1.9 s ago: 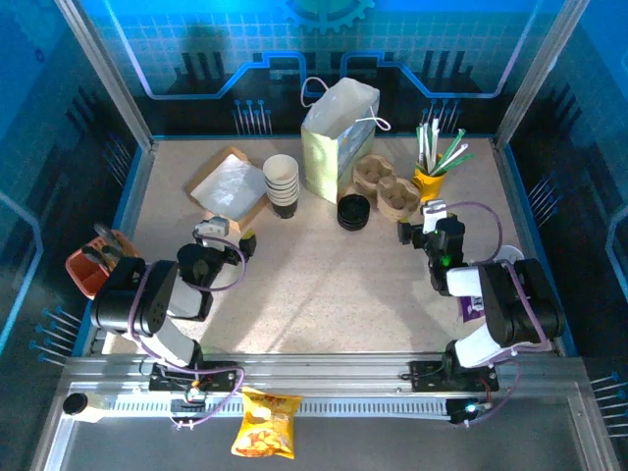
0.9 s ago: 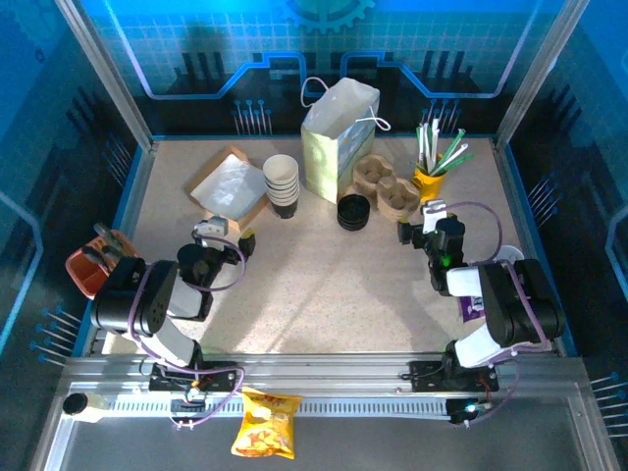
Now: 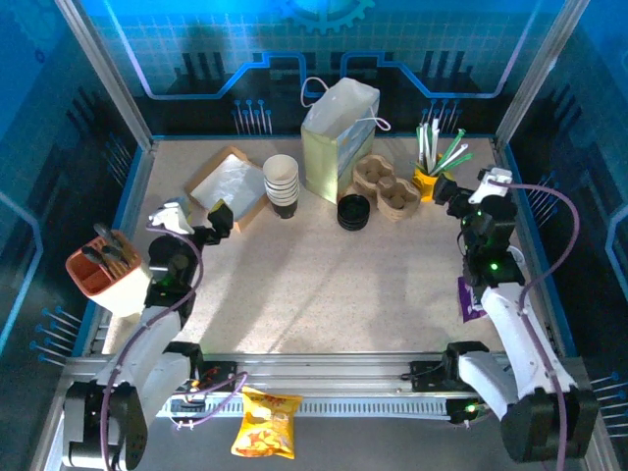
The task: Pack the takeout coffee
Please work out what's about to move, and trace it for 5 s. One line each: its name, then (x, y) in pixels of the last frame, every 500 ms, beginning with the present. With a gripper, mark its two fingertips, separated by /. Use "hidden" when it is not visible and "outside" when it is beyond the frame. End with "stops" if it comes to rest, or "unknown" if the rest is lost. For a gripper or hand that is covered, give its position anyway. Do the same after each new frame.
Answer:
black paper cup: (282, 177) (282, 177) (282, 177) (282, 177) (282, 177) (282, 177) (282, 177) (282, 177) (282, 177) (280, 171) (277, 156)
robot's left gripper: (190, 205)/(222, 201) (215, 183)/(244, 173) (228, 171)/(262, 167) (240, 162)/(270, 163) (255, 155)/(272, 157) (259, 164)/(268, 165) (260, 166)/(266, 167) (262, 167)/(266, 167) (262, 167)/(266, 168) (264, 164)/(264, 164) (262, 150)/(263, 150)
robot's right gripper: (448, 174)/(487, 184) (395, 182)/(430, 181) (344, 199)/(377, 191) (330, 206)/(364, 197) (319, 205)/(352, 196) (311, 204)/(344, 195) (311, 204)/(344, 195) (312, 205)/(344, 196) (313, 206)/(346, 197) stops

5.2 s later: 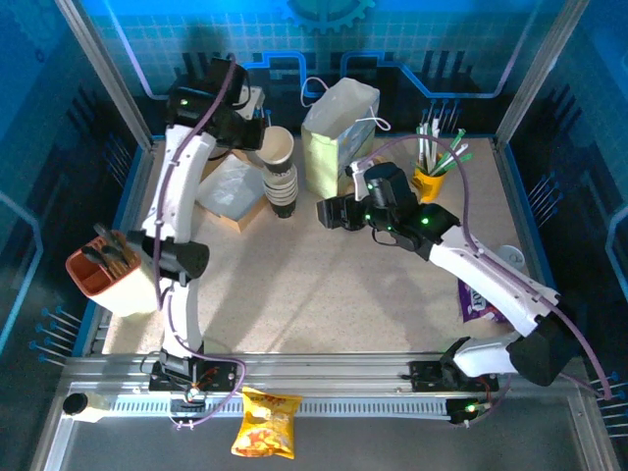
black paper cup: (276, 150) (277, 198) (292, 254) (297, 268) stops
black paper cup: (282, 182) (282, 182) (282, 182) (282, 182) (282, 182) (282, 182) (282, 182) (281, 182) (280, 180) (277, 171) (295, 189)
robot's left gripper: (257, 143)/(258, 143) (254, 178)/(255, 178) (276, 252)/(277, 252) (283, 258)/(284, 258) (280, 262)/(289, 264) (254, 210)/(279, 213) (247, 180)/(266, 178) (261, 174)/(267, 174) (263, 174)/(264, 174) (261, 164)/(261, 164) (264, 159)/(265, 160)
robot's right gripper: (322, 205)/(356, 195) (337, 205)/(372, 194) (342, 218)/(376, 204) (345, 223)/(379, 210) (345, 225)/(380, 212) (346, 221)/(381, 209) (336, 220)/(370, 207) (333, 221)/(367, 208) (331, 223)/(364, 210) (330, 222)/(363, 210) (334, 217)/(367, 202)

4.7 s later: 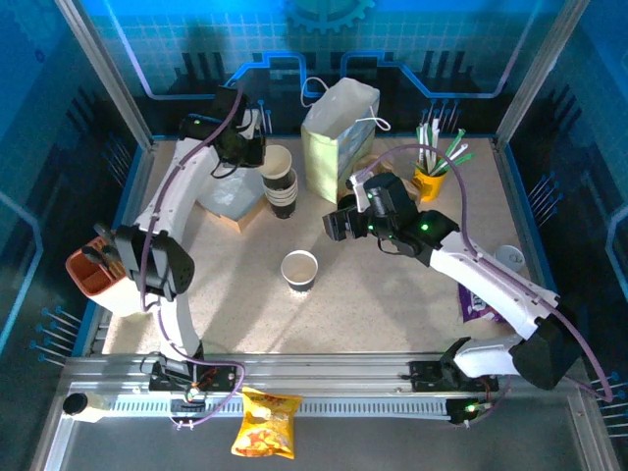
black paper cup: (276, 168) (308, 203) (340, 238) (366, 267) (368, 274) stops
robot's left gripper: (258, 160)/(259, 160) (284, 179)/(285, 179) (336, 224)/(337, 224) (356, 256)/(357, 256) (354, 254)/(366, 263) (310, 203)/(337, 214) (261, 197)/(292, 198) (269, 189)/(296, 189) (265, 196)/(292, 198) stops
robot's right gripper: (329, 218)/(363, 205) (351, 208)/(386, 195) (421, 194)/(461, 193) (419, 203)/(457, 201) (419, 204)/(457, 204) (387, 210)/(422, 205) (348, 211)/(381, 200) (345, 200)/(371, 191) (359, 201)/(370, 197) (363, 203)/(368, 200) (364, 203)/(367, 201)

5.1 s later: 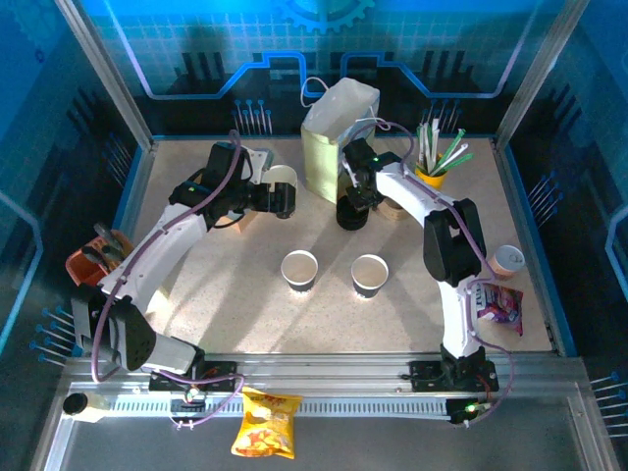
black plastic lid: (352, 208) (351, 202) (338, 179) (325, 156) (316, 144) (314, 144) (313, 144) (312, 145) (300, 171) (294, 224) (297, 259)
robot's left gripper: (265, 193)/(292, 196) (266, 192)/(292, 194) (283, 165)/(299, 157) (298, 152)/(303, 135) (305, 150)/(306, 129) (310, 148)/(309, 128) (314, 148)/(311, 128) (312, 146)/(310, 129) (297, 163)/(299, 147) (279, 224)/(297, 221) (286, 251)/(308, 259)
robot's right gripper: (364, 203)/(367, 201) (365, 199)/(368, 198) (352, 175)/(354, 175) (332, 160)/(333, 161) (325, 152)/(326, 153) (322, 152)/(323, 153) (320, 152)/(320, 153) (318, 151)/(319, 153) (331, 158)/(335, 165) (358, 183)/(372, 187) (360, 193)/(376, 197)

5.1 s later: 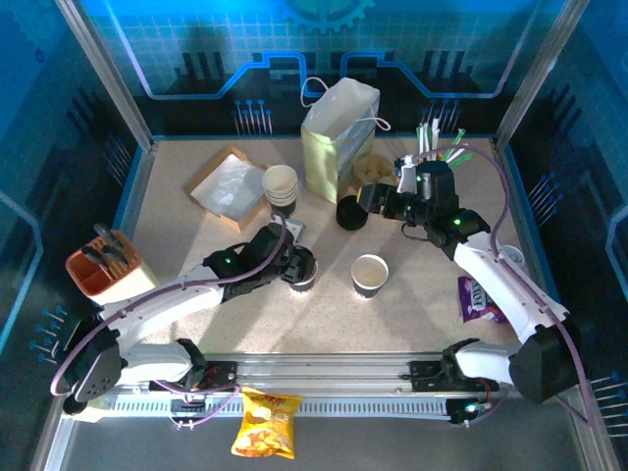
robot's left gripper: (287, 252)/(308, 261) (289, 251)/(311, 261) (290, 251)/(313, 262) (289, 252)/(315, 264) (290, 251)/(316, 264) (290, 256)/(315, 268) (274, 246)/(304, 255) (267, 257)/(293, 258) (272, 263)/(291, 263) (269, 260)/(292, 260) (276, 230)/(301, 231)
robot's right gripper: (360, 193)/(376, 197) (358, 196)/(374, 199) (357, 198)/(373, 202) (356, 200)/(372, 204) (354, 202)/(370, 205) (352, 203)/(368, 207) (332, 223)/(351, 220) (309, 265)/(327, 254) (310, 269)/(325, 259) (306, 265)/(322, 254) (342, 217)/(365, 211)

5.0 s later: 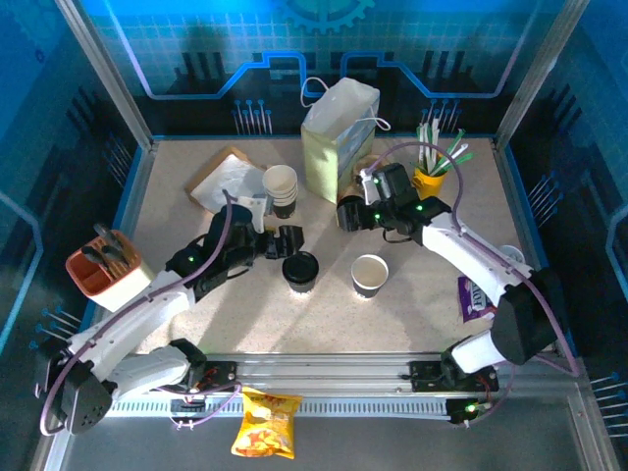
black plastic lid: (352, 212) (352, 212) (352, 212) (353, 210) (353, 209) (353, 209) (353, 207) (347, 205) (356, 187) (350, 163) (333, 161)
robot's left gripper: (276, 230)/(301, 232) (284, 222)/(310, 226) (283, 222)/(309, 226) (282, 226)/(308, 231) (282, 228)/(308, 232) (282, 228)/(308, 233) (283, 229)/(309, 233) (284, 229)/(309, 234) (289, 203)/(309, 200) (316, 168)/(321, 156) (326, 159)/(327, 144)
robot's right gripper: (341, 217)/(365, 211) (356, 208)/(374, 204) (362, 208)/(370, 206) (365, 206)/(369, 205) (364, 206)/(370, 203) (364, 205)/(370, 203) (365, 203)/(368, 202) (360, 203)/(363, 202) (372, 182)/(374, 182) (355, 166)/(356, 167) (337, 164)/(338, 165)

